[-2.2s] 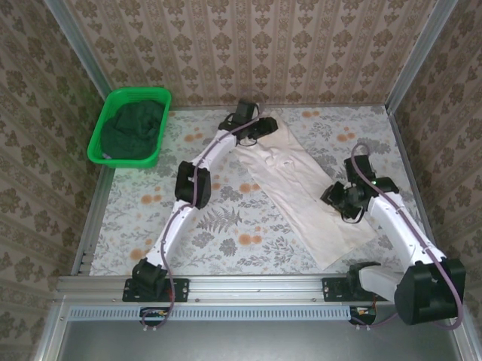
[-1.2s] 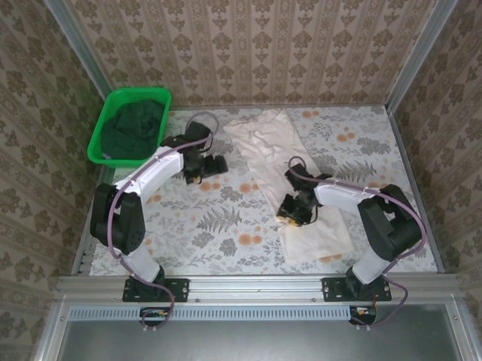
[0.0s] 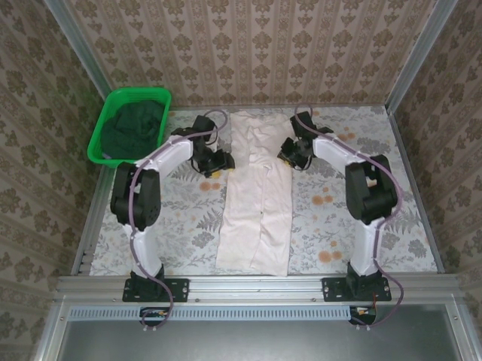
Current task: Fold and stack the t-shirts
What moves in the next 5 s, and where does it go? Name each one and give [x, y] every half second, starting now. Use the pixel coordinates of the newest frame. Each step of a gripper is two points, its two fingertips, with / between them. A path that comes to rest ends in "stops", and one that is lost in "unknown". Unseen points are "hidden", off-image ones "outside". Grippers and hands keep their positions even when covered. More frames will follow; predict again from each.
white t-shirt: [258, 194] [259, 188] [258, 182] stops
robot's left gripper: [220, 175]/[232, 170] [236, 162]/[246, 156] [223, 149]/[238, 140] [204, 165]/[221, 157] [200, 211]/[213, 206] [217, 243]/[228, 239] [220, 249]/[232, 247] [221, 250]/[231, 249] [225, 250]/[225, 250] stops
robot's right gripper: [281, 159]/[285, 162] [275, 142]/[279, 145] [267, 130]/[277, 137] [287, 112]/[302, 119] [311, 138]/[331, 144] [295, 234]/[306, 240] [286, 245]/[296, 249] [288, 248]/[295, 250] [292, 249]/[293, 250] [297, 250]/[297, 250] [299, 251]/[299, 252]

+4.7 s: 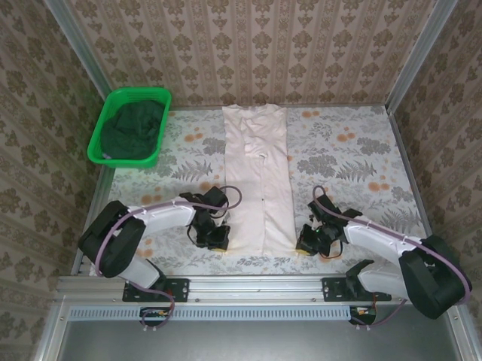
white t-shirt: [258, 180] [259, 180] [258, 167] [256, 155] [256, 152] [255, 152] [257, 159] [259, 170] [261, 179] stops
robot's left gripper: [224, 250]/[224, 250] [224, 251]/[224, 251] [228, 200]/[228, 200] [227, 160]/[227, 160] [218, 158]/[226, 149] [231, 159]/[238, 155] [235, 203]/[241, 202] [222, 225]/[232, 223] [221, 178]/[230, 173] [227, 181]/[234, 178] [231, 178]/[231, 178]
robot's right gripper: [299, 250]/[299, 251] [298, 251]/[299, 252] [293, 203]/[294, 204] [288, 157]/[288, 157] [286, 148]/[291, 157] [278, 169]/[279, 169] [278, 198]/[278, 199] [284, 218]/[288, 223] [288, 173]/[291, 176] [288, 173]/[295, 177] [293, 178]/[294, 178]

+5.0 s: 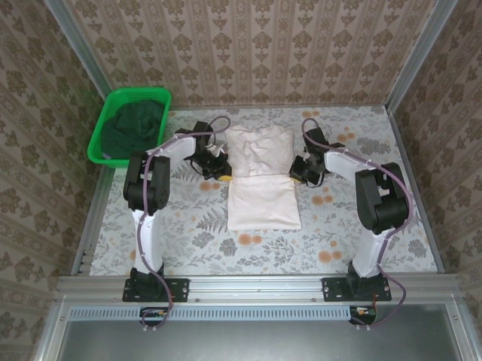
white t-shirt: [261, 179] [261, 179] [261, 179] [261, 179] [261, 179] [261, 179] [261, 180] [261, 182] [259, 195] [261, 183] [260, 174]
robot's left gripper: [231, 178]/[231, 178] [224, 179]/[231, 176] [213, 197]/[226, 192] [223, 233]/[234, 227] [228, 229]/[234, 226] [228, 229]/[233, 226] [231, 226]/[231, 226] [228, 225]/[228, 225] [223, 245]/[223, 245] [231, 201]/[231, 201] [235, 146]/[235, 146]
robot's right gripper: [293, 178]/[294, 178] [295, 180]/[302, 184] [299, 200]/[312, 209] [292, 220]/[302, 225] [292, 222]/[297, 224] [292, 222]/[301, 226] [297, 225]/[302, 228] [297, 226]/[298, 227] [297, 244]/[297, 245] [292, 213]/[292, 214] [294, 152]/[295, 153]

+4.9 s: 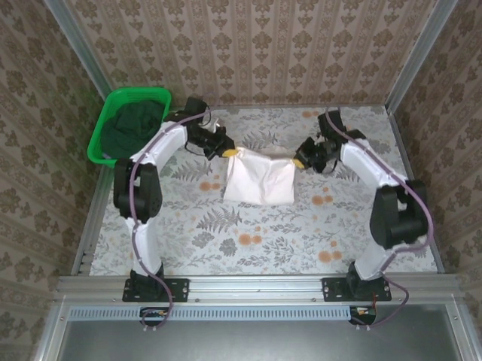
white t-shirt: [261, 176] [259, 168] [259, 167] [257, 175] [255, 188] [255, 192] [254, 190] [253, 189] [253, 188] [276, 173] [325, 143]
robot's left gripper: [236, 152]/[236, 152] [218, 143]/[226, 132] [246, 152]/[252, 148] [240, 194]/[246, 192] [223, 220]/[231, 217] [239, 162]/[246, 159] [232, 169]/[238, 165] [218, 159]/[238, 150] [196, 165]/[220, 157] [176, 180]/[200, 168] [172, 181]/[197, 168]
robot's right gripper: [295, 162]/[296, 163] [291, 135]/[299, 144] [280, 163]/[282, 166] [274, 190]/[275, 192] [274, 214]/[281, 218] [273, 167]/[274, 168] [281, 168]/[284, 170] [288, 156]/[302, 167] [276, 191]/[288, 193] [301, 172]/[303, 172] [352, 140]/[353, 141]

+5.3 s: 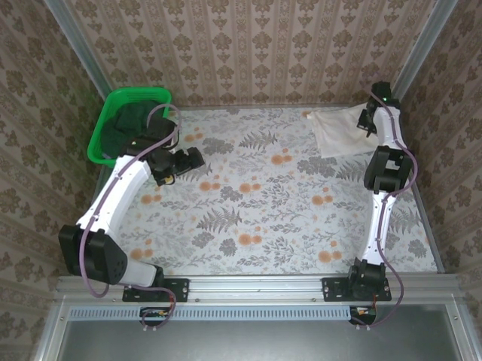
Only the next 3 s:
white t-shirt: [346, 131] [358, 129] stops
robot's left gripper: [172, 177]/[198, 165] [172, 176]/[198, 163] [174, 164]/[200, 152] [146, 159]/[174, 147] [129, 199]/[158, 188] [125, 193]/[151, 183] [137, 178]/[163, 173]
robot's right gripper: [369, 128]/[370, 129] [382, 130]/[384, 131] [377, 119]/[394, 127] [351, 99]/[378, 106] [327, 166]/[354, 169] [330, 186]/[357, 189] [325, 166]/[351, 167]

